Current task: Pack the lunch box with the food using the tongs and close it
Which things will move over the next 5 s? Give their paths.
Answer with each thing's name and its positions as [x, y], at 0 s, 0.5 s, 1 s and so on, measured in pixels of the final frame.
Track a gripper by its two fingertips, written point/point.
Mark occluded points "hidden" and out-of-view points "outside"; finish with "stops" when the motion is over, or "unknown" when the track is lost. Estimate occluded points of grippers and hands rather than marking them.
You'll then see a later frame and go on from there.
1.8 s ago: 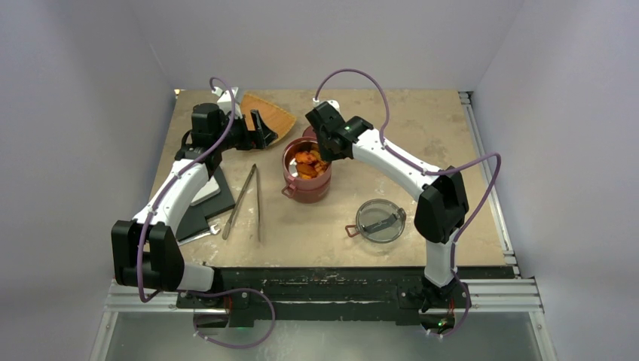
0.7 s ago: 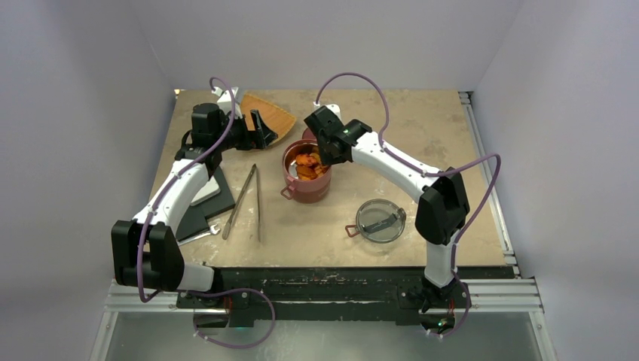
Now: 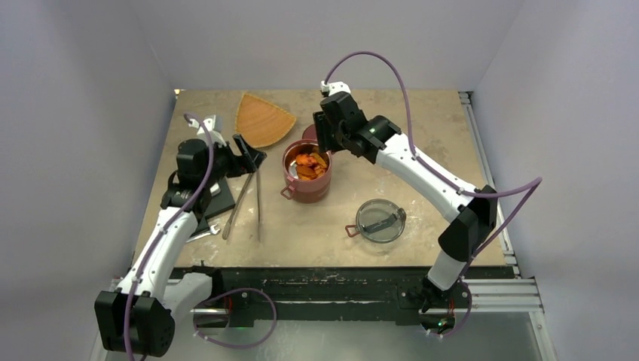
robot's left gripper: [244, 157]/[265, 154] [271, 194]/[285, 191] [273, 199]/[284, 196] [273, 200]/[283, 197] [274, 196]/[283, 193] [273, 195]/[282, 193] [273, 195]/[281, 192] [274, 196]/[281, 193] [277, 195]/[284, 193] stops
robot's right gripper: [322, 142]/[339, 138] [318, 139]/[332, 133] [321, 142]/[329, 139] [323, 144]/[326, 143] [324, 144]/[327, 143] [324, 144]/[327, 143] [325, 145]/[328, 144] [326, 145]/[329, 144] [328, 146]/[331, 145] stops

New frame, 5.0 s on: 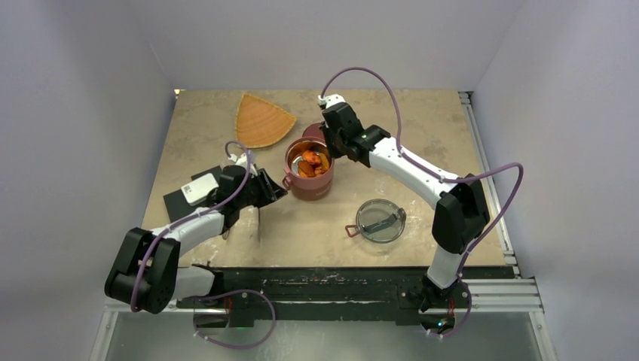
robot's left gripper: [280, 193]/[286, 191] [279, 191]/[285, 189] [281, 190]/[287, 188] [286, 187]/[291, 184] [286, 187]/[292, 185] [279, 178]/[287, 176] [272, 156]/[285, 153] [282, 155]/[299, 152] [274, 155]/[293, 151] stops
robot's right gripper: [332, 147]/[335, 146] [332, 146]/[335, 145] [333, 145]/[335, 144] [334, 144]/[336, 144] [334, 145]/[337, 144] [335, 147]/[338, 146] [336, 145]/[339, 144] [330, 143]/[345, 138] [324, 128]/[336, 122] [312, 131]/[322, 122] [312, 134]/[320, 126]

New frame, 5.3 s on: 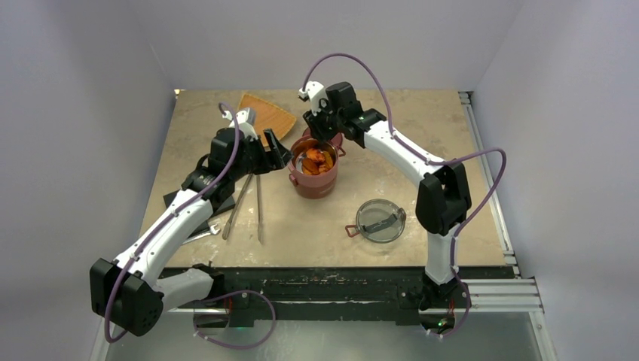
robot's left gripper: [273, 157]/[292, 154] [272, 157]/[291, 154] [273, 162]/[291, 159] [273, 162]/[291, 158] [275, 159]/[293, 158] [317, 142]/[334, 150] [332, 157]/[344, 165] [332, 161]/[340, 166] stops
robot's right gripper: [313, 134]/[320, 127] [312, 134]/[318, 128] [316, 136]/[319, 133] [331, 137]/[332, 137] [331, 145]/[332, 144] [333, 127]/[348, 125] [362, 158]/[377, 158] [356, 168]/[369, 167] [352, 178]/[361, 178] [342, 183]/[349, 183] [337, 181]/[343, 181]

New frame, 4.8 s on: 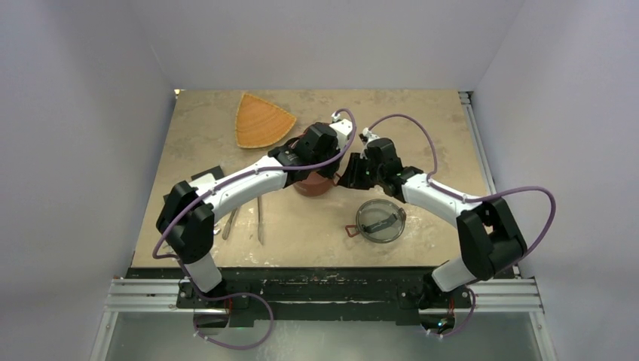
robot's left gripper: [334, 165]/[338, 168] [334, 165]/[338, 168] [333, 166]/[338, 169] [333, 165]/[337, 168] [332, 164]/[336, 167] [331, 162]/[336, 165] [330, 160]/[334, 163] [328, 158]/[333, 161] [330, 160]/[336, 162] [318, 150]/[333, 156] [263, 124]/[283, 126]
robot's right gripper: [339, 182]/[345, 182] [335, 181]/[341, 181] [332, 182]/[336, 182] [331, 180]/[332, 180] [329, 179]/[329, 179] [327, 177]/[327, 177] [326, 176]/[326, 176] [340, 167]/[346, 167] [358, 165]/[371, 167] [344, 153]/[359, 154] [340, 141]/[354, 142]

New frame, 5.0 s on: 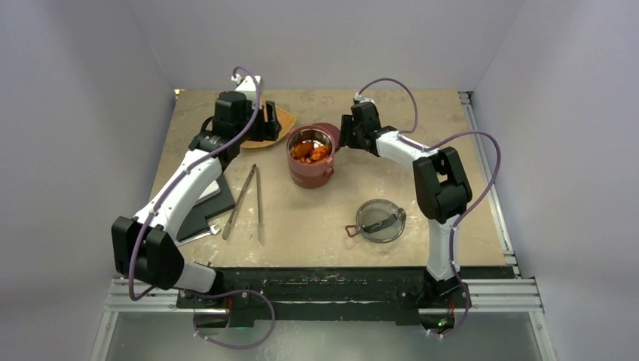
round maroon lid: [323, 139] [323, 139] [323, 139] [323, 139] [324, 139] [329, 147] [349, 169] [347, 192] [344, 200] [338, 205] [324, 220]
robot's left gripper: [261, 125]/[280, 126] [255, 127]/[274, 128] [256, 127]/[275, 128] [262, 129]/[280, 130] [280, 140]/[296, 142] [280, 141]/[296, 142] [282, 142]/[298, 144] [274, 144]/[293, 144] [276, 184]/[293, 181] [280, 200]/[294, 194] [285, 212]/[298, 208]
robot's right gripper: [341, 141]/[355, 142] [347, 140]/[355, 141] [337, 132]/[348, 133] [331, 130]/[347, 130] [313, 123]/[332, 120] [315, 135]/[333, 128] [332, 153]/[351, 147] [341, 175]/[358, 172] [346, 183]/[364, 181] [341, 191]/[357, 187] [316, 223]/[330, 218]

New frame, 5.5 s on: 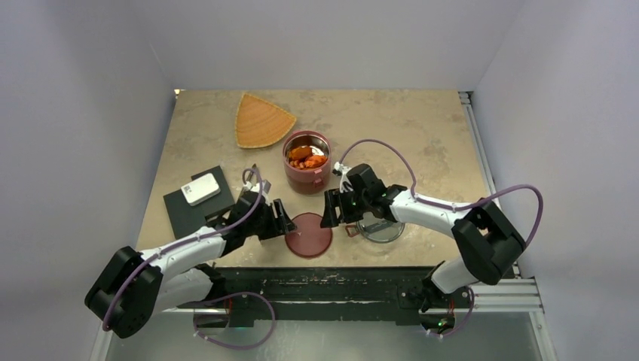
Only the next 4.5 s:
round maroon lid: [309, 235] [308, 241] [308, 246] [308, 250] [308, 254] [309, 262] stops
robot's left gripper: [282, 230]/[296, 226] [288, 230]/[301, 227] [280, 233]/[296, 231] [284, 239]/[300, 237] [287, 241]/[301, 239] [289, 246]/[302, 244] [283, 247]/[299, 246] stops
robot's right gripper: [321, 225]/[336, 221] [318, 234]/[331, 231] [321, 238]/[335, 237] [325, 241]/[339, 241] [319, 247]/[331, 248] [320, 248]/[331, 250] [320, 262]/[332, 264] [325, 265]/[337, 270] [319, 267]/[331, 272] [318, 259]/[326, 262]

